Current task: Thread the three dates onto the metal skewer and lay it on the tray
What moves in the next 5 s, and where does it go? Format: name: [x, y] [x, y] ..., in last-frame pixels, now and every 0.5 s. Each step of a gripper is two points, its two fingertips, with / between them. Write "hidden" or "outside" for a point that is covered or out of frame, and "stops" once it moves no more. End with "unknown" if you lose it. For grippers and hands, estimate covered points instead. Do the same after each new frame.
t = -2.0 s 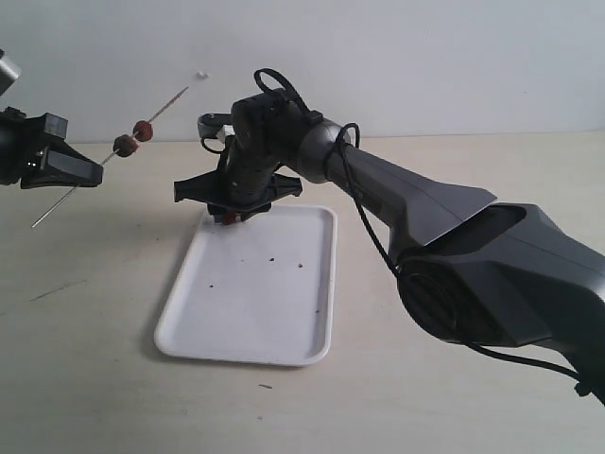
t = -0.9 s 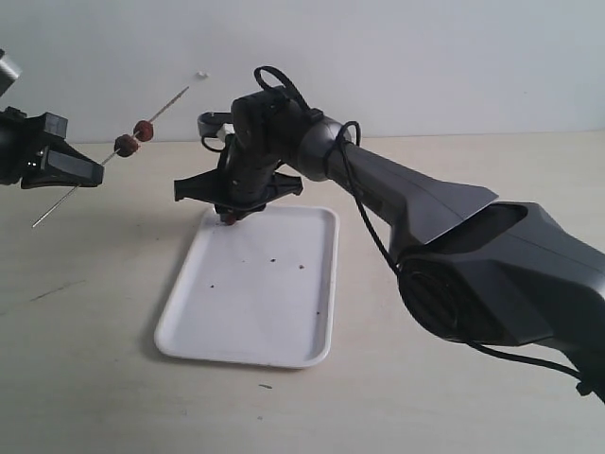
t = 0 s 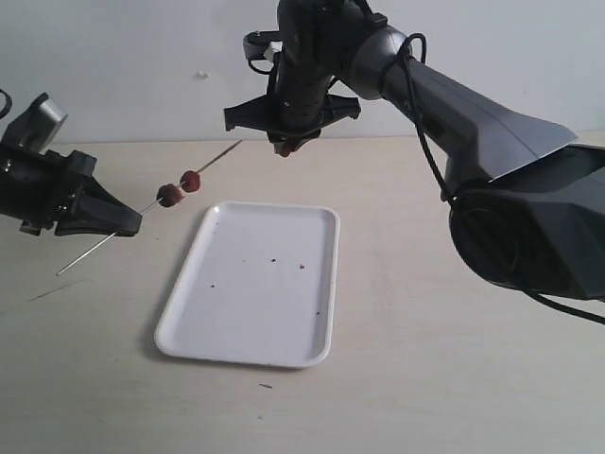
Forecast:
thin metal skewer: [149, 207] [175, 213] [176, 213] [179, 210] [226, 206] [276, 191] [301, 186] [311, 190] [316, 191] [318, 191] [321, 191]
dark brown date: [169, 195] [195, 201] [196, 200] [198, 197] [244, 195] [291, 179] [316, 174] [326, 177] [331, 178] stops
red date: [190, 181] [217, 187] [217, 186] [220, 184] [266, 179] [312, 160] [337, 155] [349, 157] [354, 158] stops
red date: [285, 149] [299, 125] [326, 90] [373, 81] [402, 108] [414, 103] hidden hidden hidden hidden hidden
robot's left gripper: [139, 229]/[140, 228] [165, 236]/[166, 235] [165, 235]/[166, 234] [166, 233]/[167, 232] [211, 246]/[212, 245] [266, 209]/[267, 208] [292, 217]/[293, 217] [302, 220]/[303, 220] [301, 217]/[302, 216] stops
robot's right gripper: [277, 148]/[293, 147] [289, 127]/[306, 126] [313, 81]/[329, 81] [366, 76]/[381, 77] [398, 118]/[412, 121] [407, 94]/[420, 99] [410, 77]/[424, 82] [410, 68]/[428, 75] [406, 88]/[423, 97] stops

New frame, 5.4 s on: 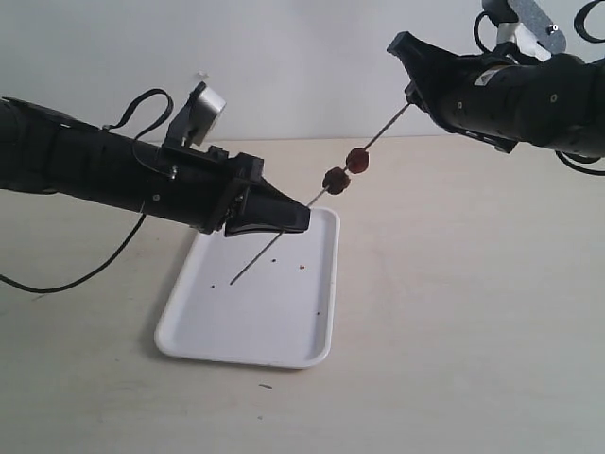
thin metal skewer: [323, 191] [337, 181] [349, 166] [355, 141] [366, 143] [361, 145] [329, 166] [274, 206] [246, 241] [243, 260] [250, 272]
dark brown date: [336, 181] [349, 169] [360, 155] [368, 131] [379, 134] [374, 136] [344, 159] [290, 197] [261, 230] [258, 249] [267, 260]
red date: [357, 161] [369, 149] [380, 136] [389, 118] [397, 123] [391, 126] [360, 151] [304, 190] [274, 221] [271, 240] [279, 252]
red date: hidden hidden hidden hidden hidden [404, 113] [378, 138] [320, 176] [288, 207] [285, 226] [292, 239]
robot's left gripper: [310, 222]/[311, 221] [311, 213]/[312, 212] [337, 190]/[339, 189] [342, 158]/[344, 158] [355, 160]/[357, 160] [351, 166]/[352, 166] [323, 177]/[325, 176] [258, 220]/[260, 219] [244, 263]/[246, 263] [233, 279]/[235, 279] [231, 283]/[253, 286]
robot's right gripper: [408, 87]/[421, 98] [406, 89]/[419, 100] [405, 89]/[419, 99] [403, 94]/[417, 103] [399, 101]/[418, 113] [388, 94]/[431, 120] [411, 94]/[459, 123] [423, 65]/[477, 89] [421, 82]/[476, 104] stops

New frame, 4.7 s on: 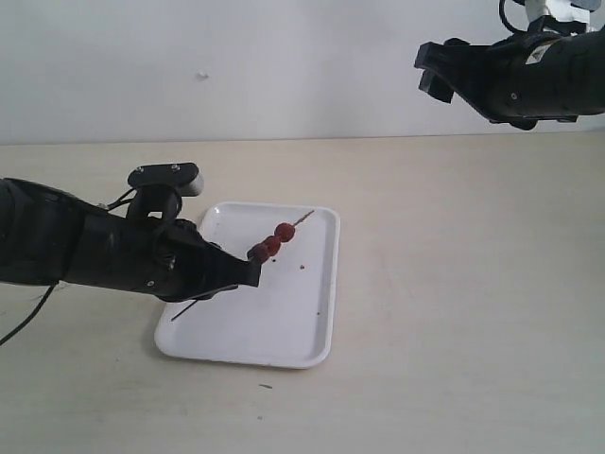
thin metal skewer: [243, 265] [255, 276] [265, 314] stops
dark brown date: [258, 253] [272, 265] [275, 296] stops
red date: [271, 245] [285, 256] [286, 278] stops
red date: [285, 232] [298, 244] [298, 261] stops
robot's left gripper: [236, 280]/[238, 280] [225, 285]/[257, 290] [206, 284]/[256, 294] [132, 127]/[133, 127] outside outside outside outside outside outside outside
robot's right gripper: [421, 83]/[476, 103] [421, 83]/[476, 102] [421, 84]/[477, 101] [454, 48]/[455, 48] [578, 130]/[578, 129] outside outside outside outside stops

